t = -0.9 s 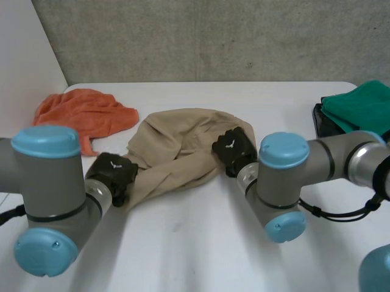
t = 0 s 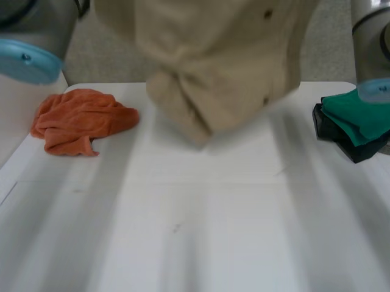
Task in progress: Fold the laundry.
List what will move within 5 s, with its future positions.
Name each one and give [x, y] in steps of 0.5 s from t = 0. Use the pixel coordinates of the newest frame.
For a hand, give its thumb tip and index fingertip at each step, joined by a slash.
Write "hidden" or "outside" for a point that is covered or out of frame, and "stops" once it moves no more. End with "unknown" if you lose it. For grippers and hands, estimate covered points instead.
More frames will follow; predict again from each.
khaki shorts: [208, 46] [218, 119] [219, 167] [216, 179] [216, 178] [216, 179] [216, 179] [217, 178] [214, 179] [216, 170] [218, 169]
left black-gloved robot hand: outside [158, 180]/[164, 165] [152, 175]/[164, 152] [160, 156]/[177, 132] [164, 148]/[173, 137] [161, 154]/[179, 127] [160, 152]/[179, 133] [161, 149]/[169, 142] [143, 142]/[166, 106] [184, 271]/[211, 217] [173, 235]/[189, 201]
right black-gloved robot hand: outside [298, 176]/[290, 170] [307, 197]/[298, 192] [312, 212]/[302, 207] [315, 208]/[305, 203] [313, 208]/[303, 203] [314, 206]/[304, 201] [316, 204]/[306, 198] [308, 198]/[299, 192] [309, 165]/[302, 158] [311, 174]/[304, 167]

